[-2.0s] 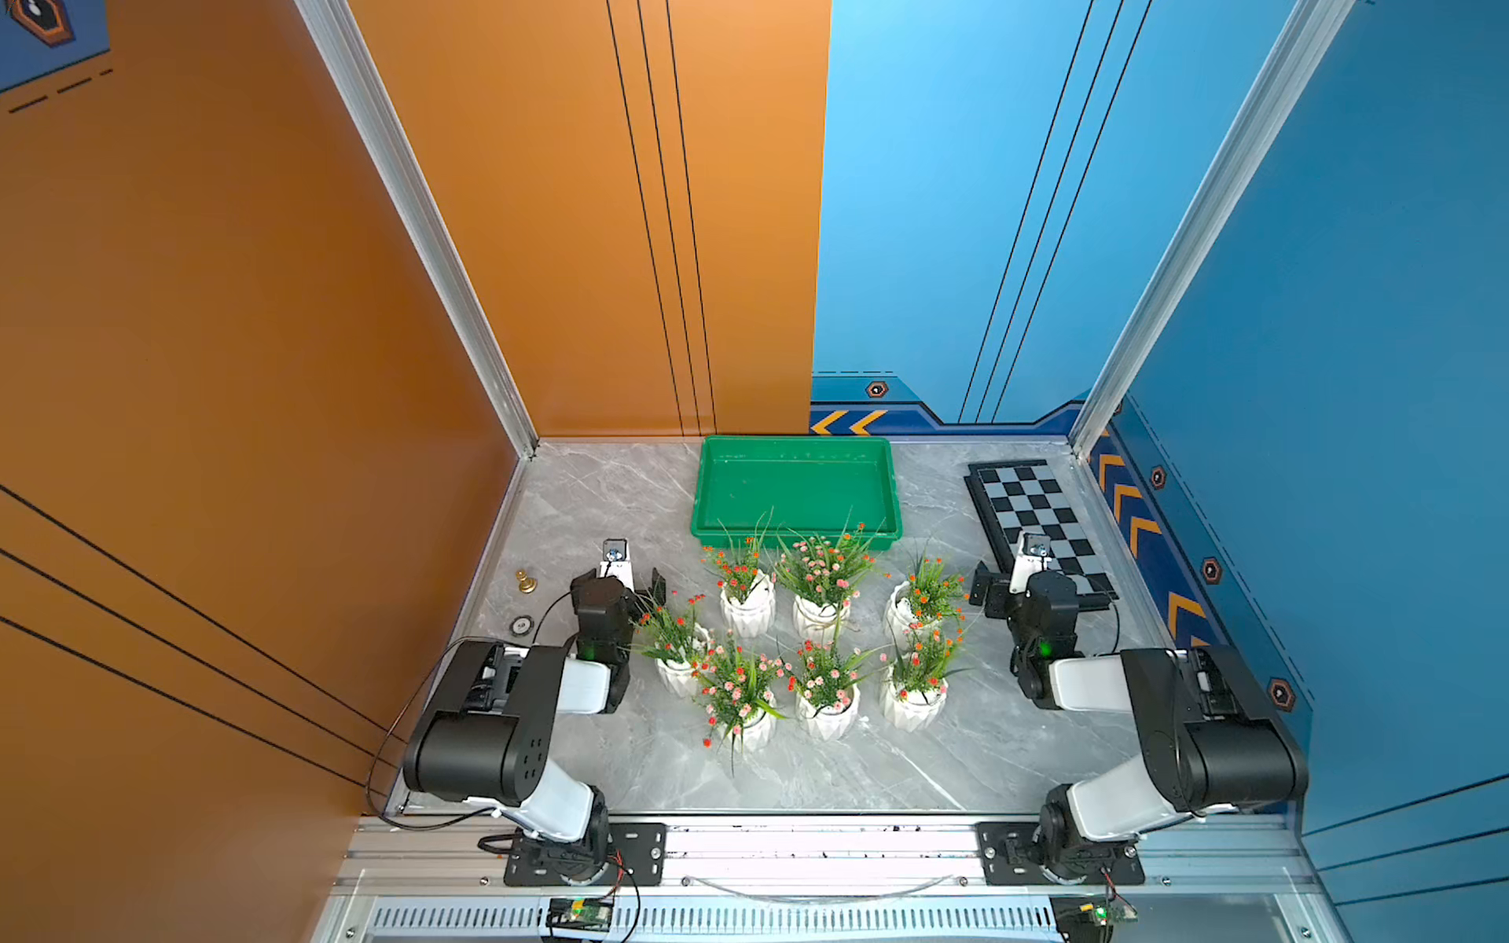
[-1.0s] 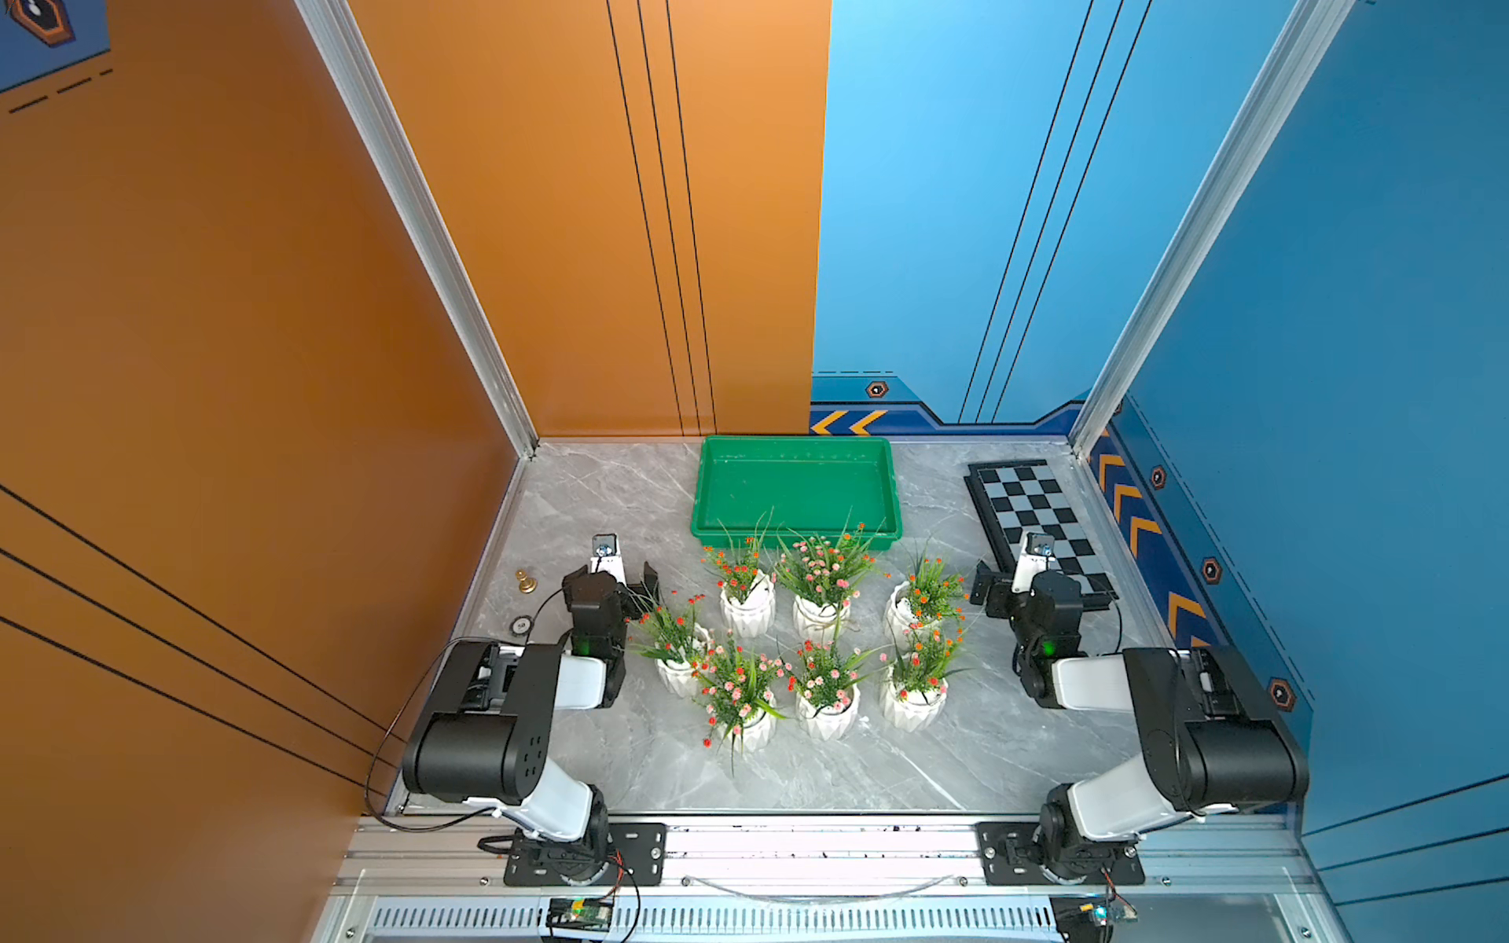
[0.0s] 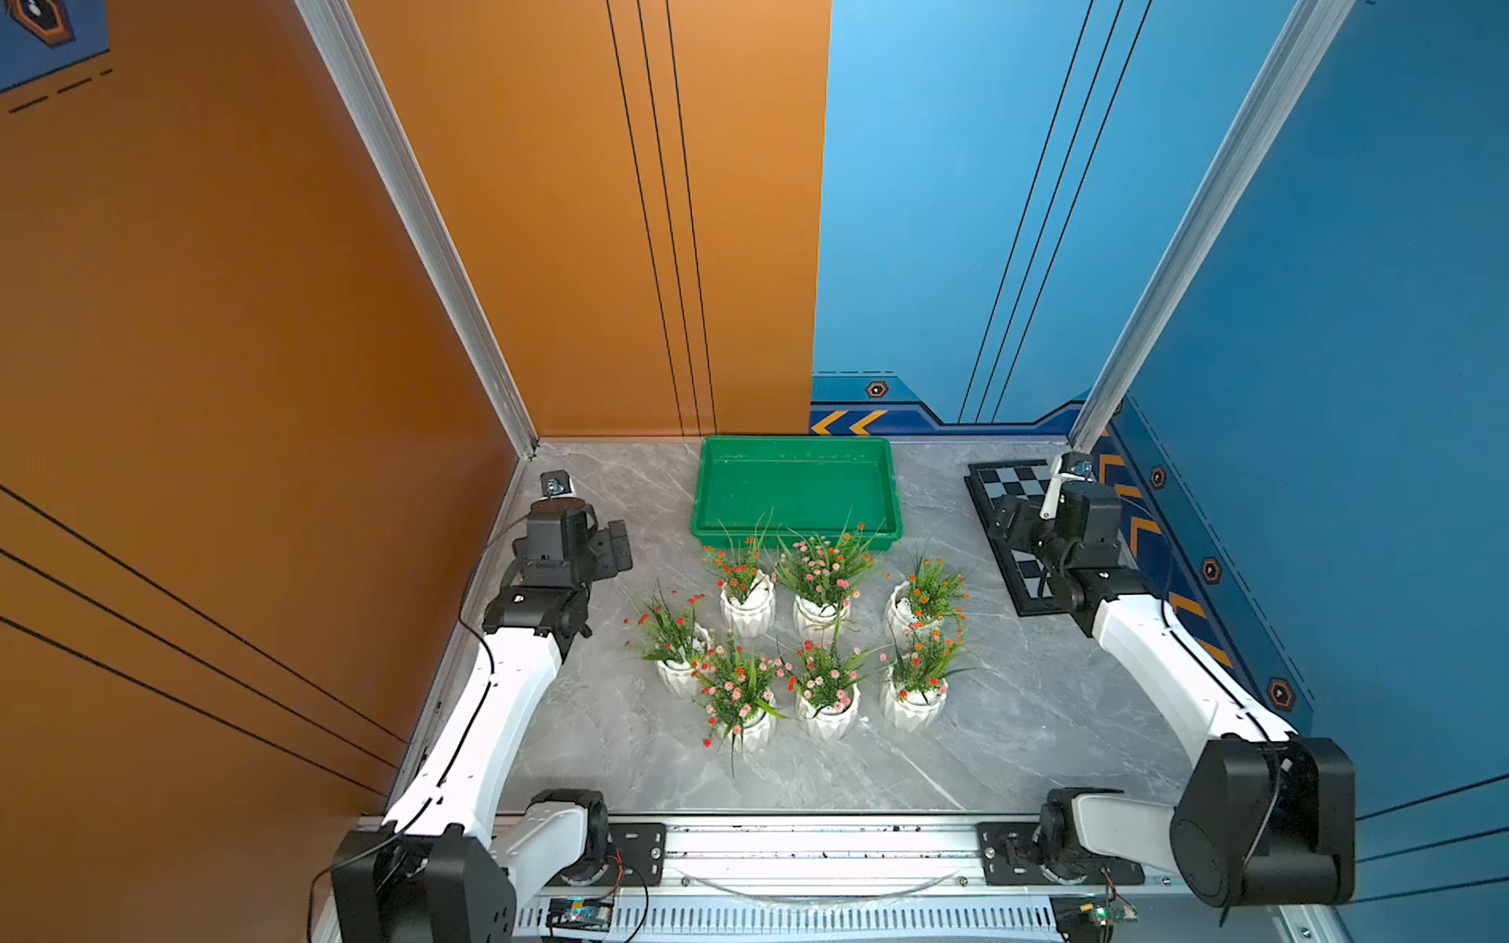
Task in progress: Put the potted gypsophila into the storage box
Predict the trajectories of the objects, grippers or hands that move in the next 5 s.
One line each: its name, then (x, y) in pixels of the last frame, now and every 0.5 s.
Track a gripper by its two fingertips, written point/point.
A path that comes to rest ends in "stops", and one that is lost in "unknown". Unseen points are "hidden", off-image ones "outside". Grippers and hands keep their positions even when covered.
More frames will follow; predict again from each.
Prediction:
robot's left gripper: (548, 542)/(613, 531) (560, 563)/(625, 551) (572, 559)/(636, 547) (581, 559)/(643, 547) stops
robot's right gripper: (998, 503)/(1059, 517) (1003, 536)/(1062, 559) (1018, 580)/(1076, 608) (974, 607)/(1020, 621) (939, 617)/(978, 624) (934, 610)/(968, 616) (931, 609)/(951, 612) (937, 609)/(943, 609) (938, 608)/(943, 608) (938, 606)/(943, 606) (942, 587)/(947, 587)

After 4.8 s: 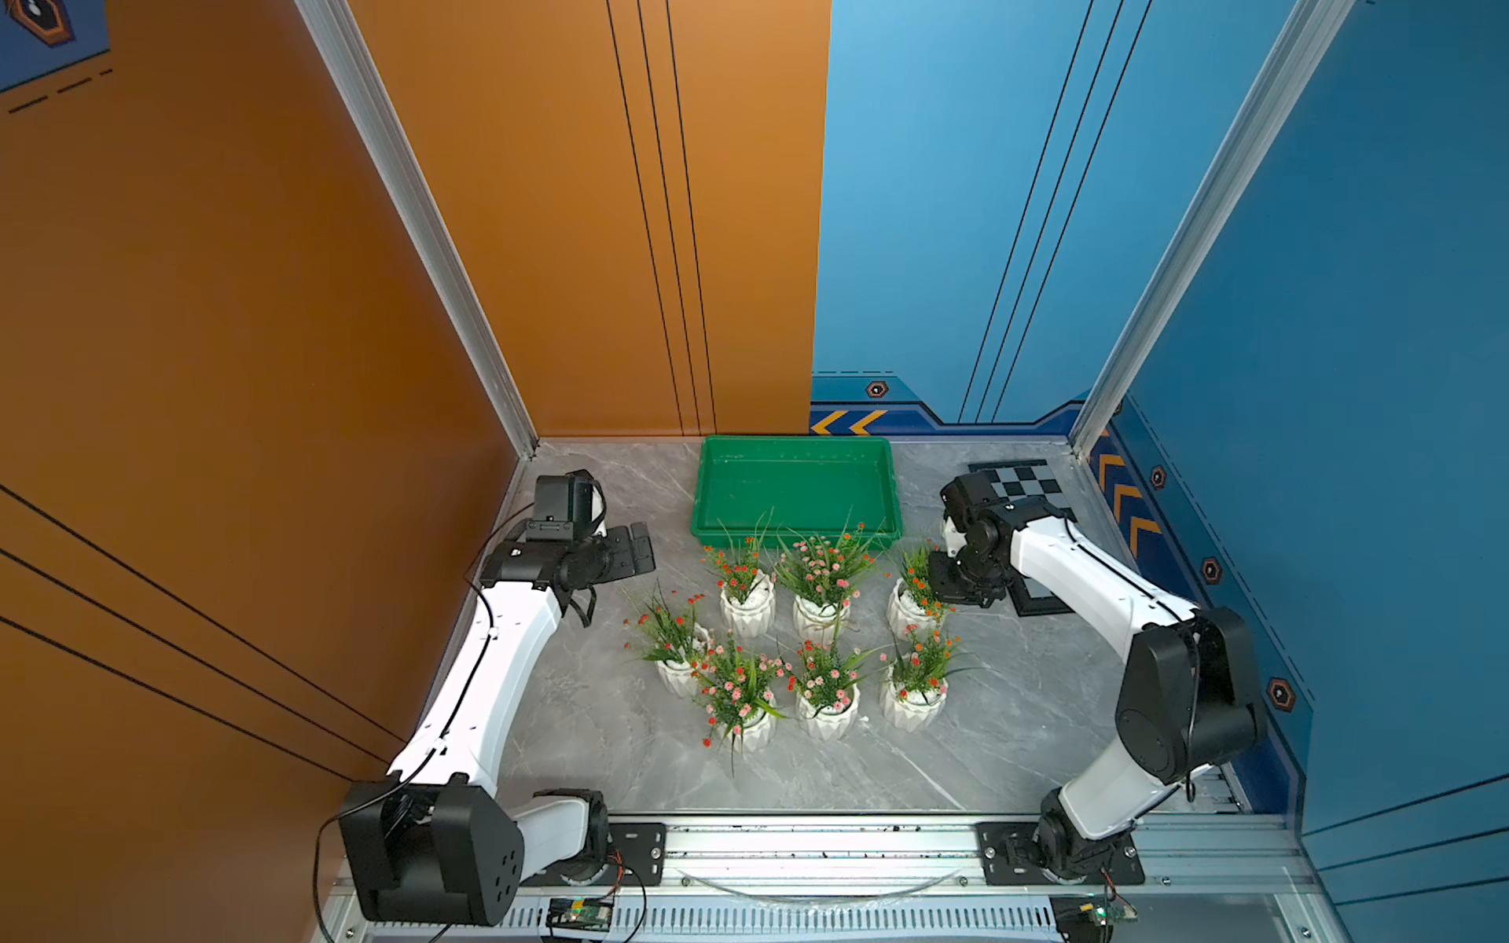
white pot with orange flowers: (917, 596) (911, 548) (905, 500) (881, 487) (872, 490) stops
robot's right gripper: (941, 598)/(946, 599) (946, 559)/(951, 559) (931, 495)/(936, 495) (903, 478)/(908, 478) (894, 488)/(899, 489) (888, 489)/(892, 490) (888, 495)/(892, 496) (887, 503)/(892, 504) (886, 509)/(890, 509) (881, 507)/(892, 507) (880, 498)/(898, 499)

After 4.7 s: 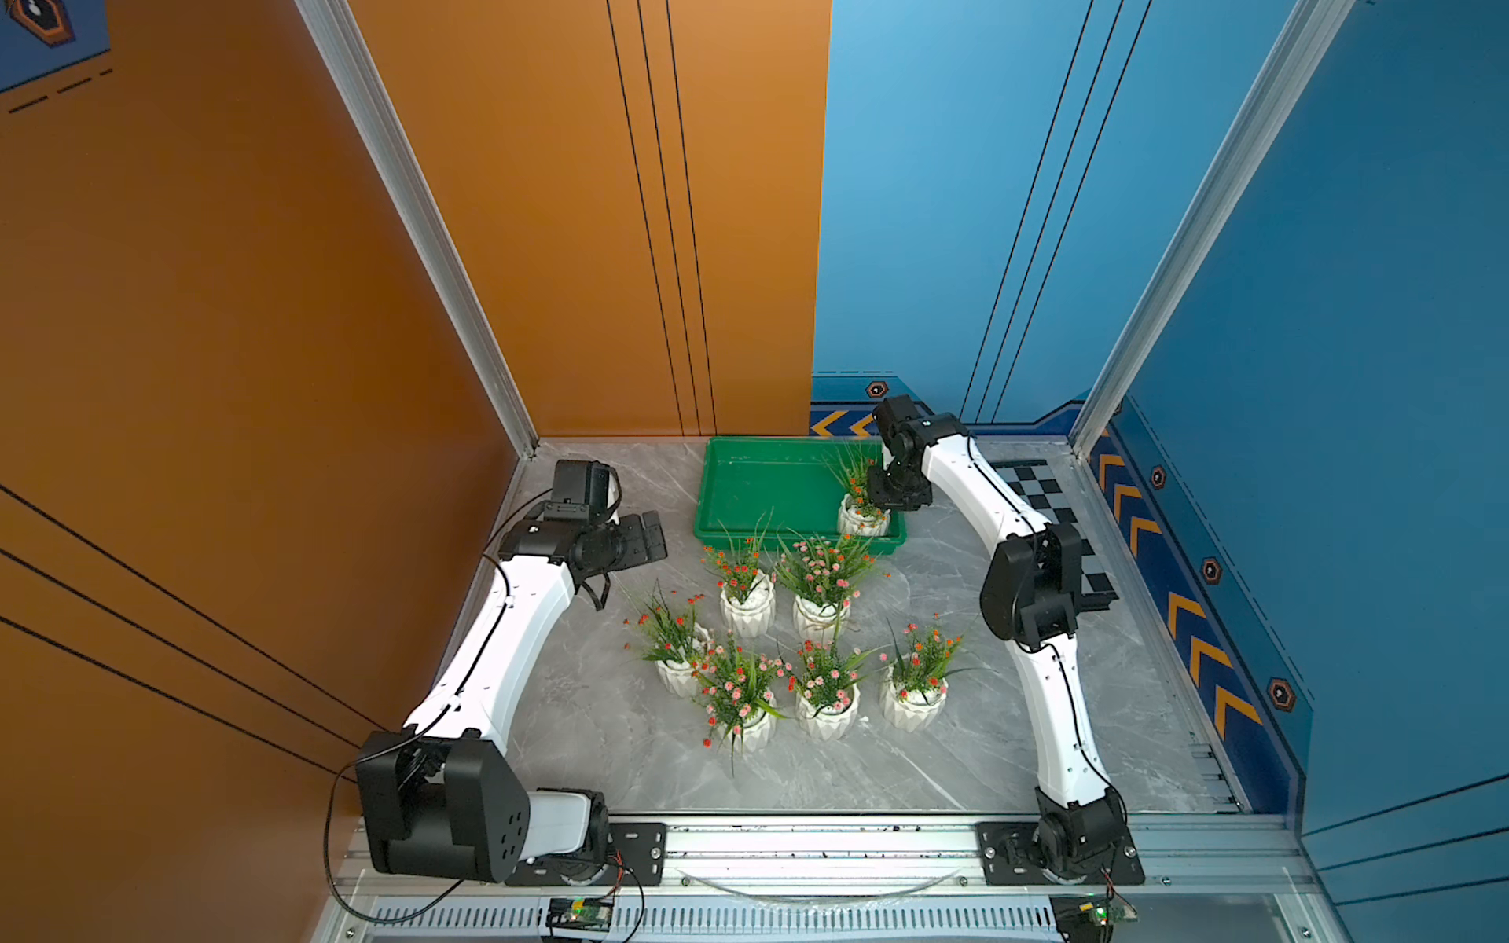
robot's left gripper: (603, 555)/(661, 539) (602, 553)/(661, 538) (598, 553)/(658, 536) (573, 600)/(633, 573) (556, 691)/(613, 645) (568, 729)/(625, 680) (606, 701)/(660, 661) (622, 692)/(671, 656) (631, 688)/(672, 661) (642, 679)/(665, 663) (647, 671)/(663, 661)
robot's right gripper: (879, 506)/(894, 507) (887, 490)/(906, 491) (916, 480)/(940, 482) (937, 519)/(997, 529) (949, 574)/(1008, 588) stops

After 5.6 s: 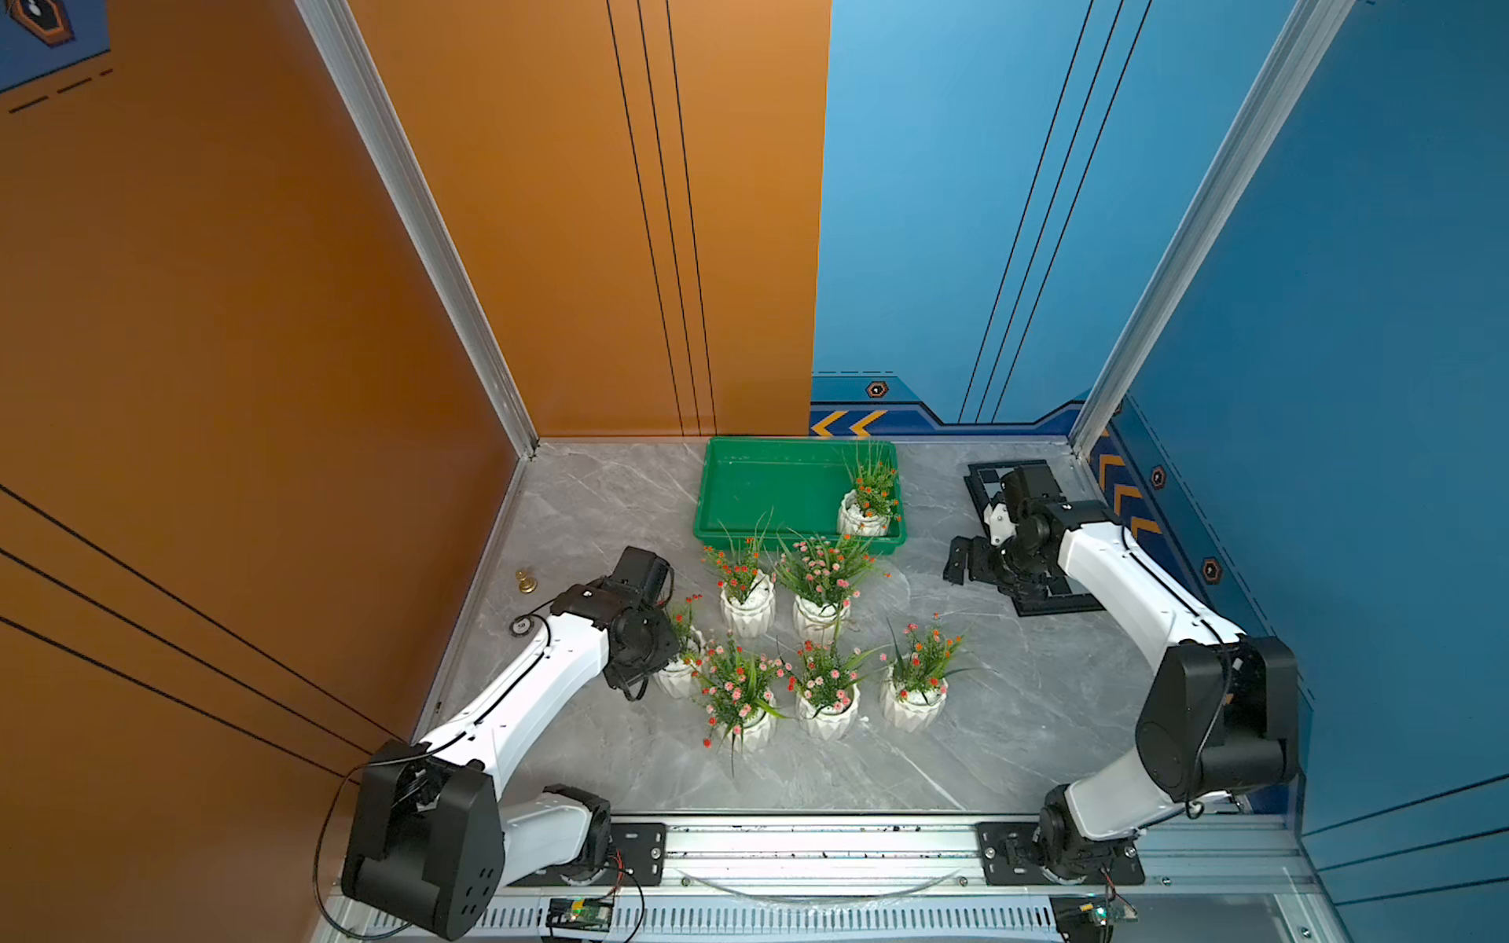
white pot with red flowers: (677, 651) (664, 649) (655, 604) (666, 527) (704, 483) (727, 485) (731, 492) (730, 499) stops
robot's left gripper: (653, 664)/(658, 661) (640, 659)/(645, 657) (624, 623)/(630, 620) (631, 531)/(636, 529) (680, 481)/(685, 480) (705, 488)/(709, 487) (709, 495)/(714, 494) (708, 520)/(713, 518) (707, 521)/(712, 520) (698, 516)/(711, 512) (682, 514)/(704, 506)

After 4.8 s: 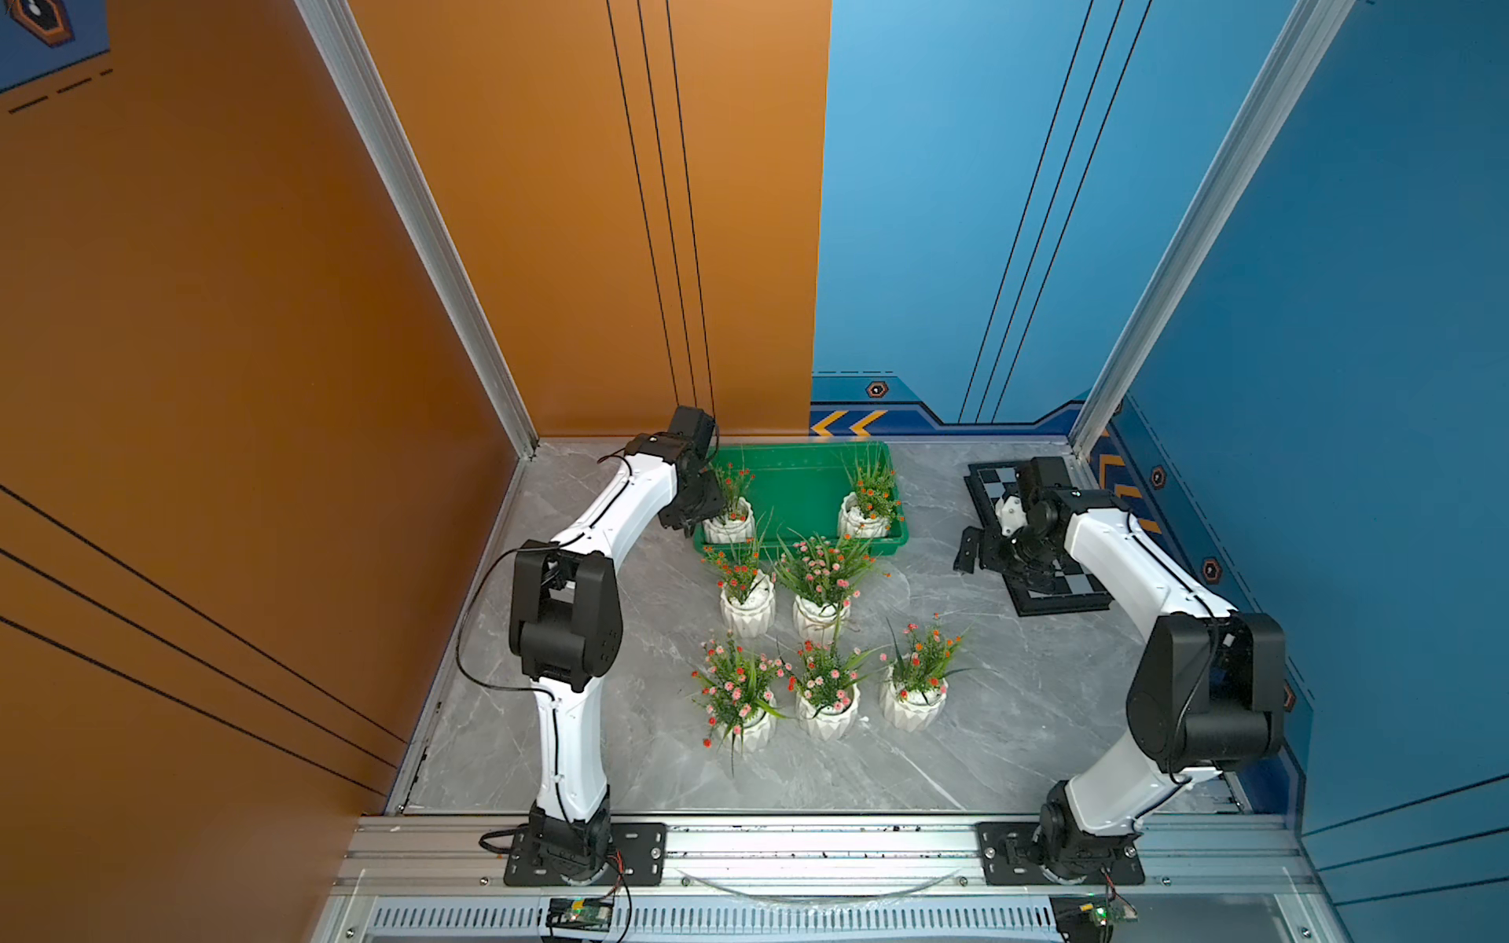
robot's left gripper: (691, 519)/(709, 512) (670, 506)/(697, 495) (631, 525)/(687, 500) (605, 560)/(664, 532) (592, 599)/(650, 567) stops
robot's right gripper: (956, 567)/(1011, 583) (954, 566)/(1009, 581) (935, 565)/(991, 574) (904, 581)/(960, 581) (862, 592)/(910, 587) (847, 596)/(886, 591) (843, 602)/(876, 596) (840, 601)/(866, 597) (839, 601)/(852, 599) stops

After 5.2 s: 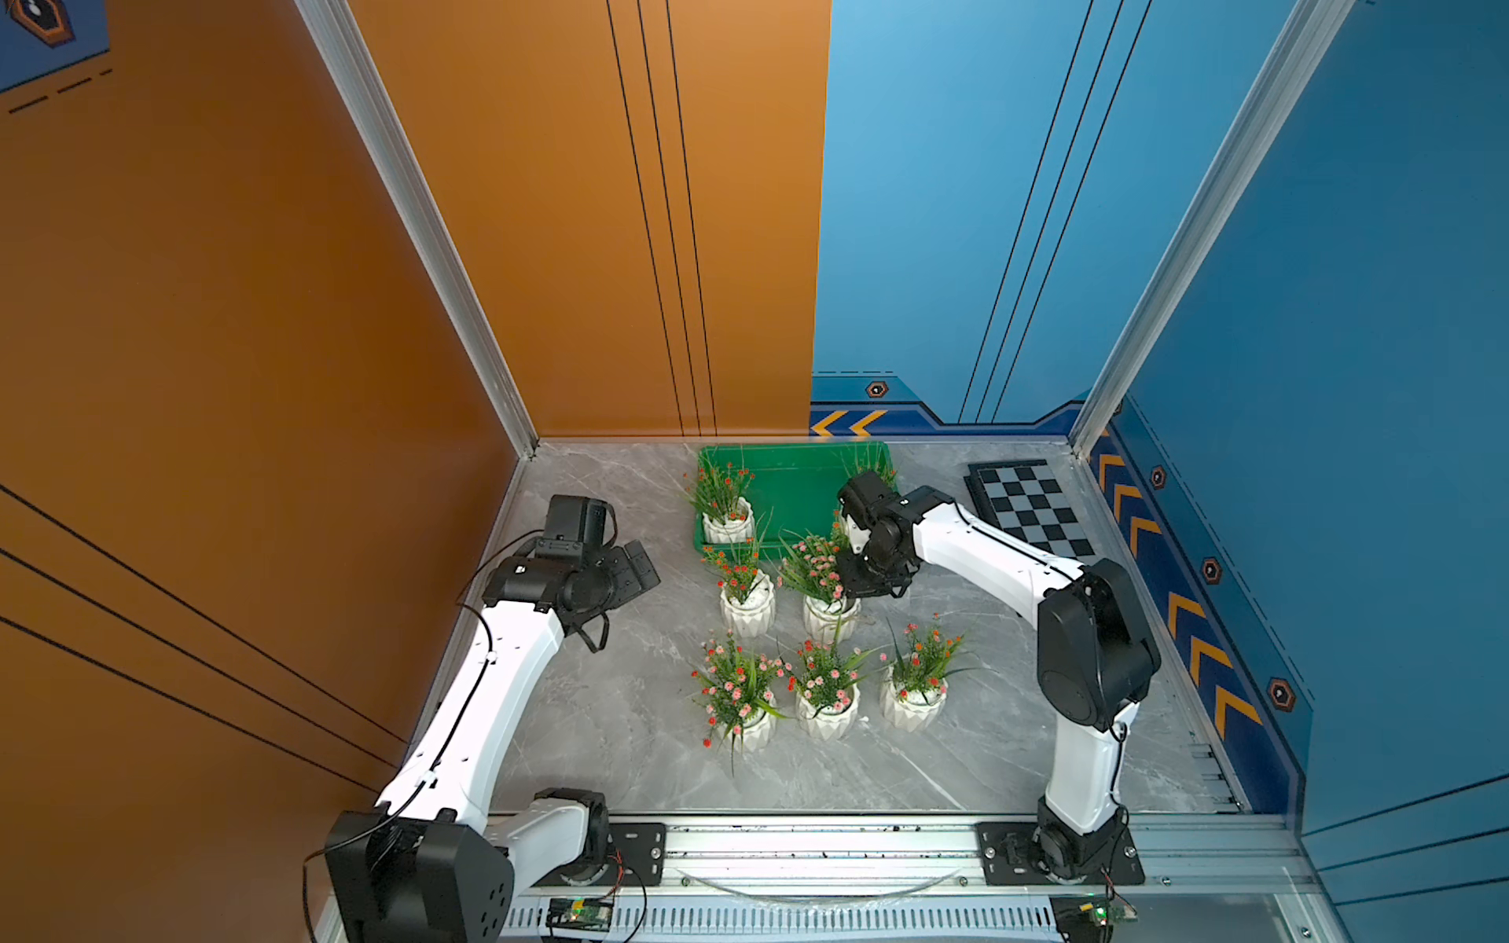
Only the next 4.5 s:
white pot with pink flowers: (825, 592) (820, 561) (815, 529) (811, 504) stops
robot's right gripper: (851, 593)/(855, 593) (852, 574)/(857, 574) (847, 523)/(852, 523) (836, 499)/(840, 498) (836, 497)/(841, 497) (832, 491)/(836, 491) (832, 498)/(836, 498) (833, 500)/(837, 500) stops

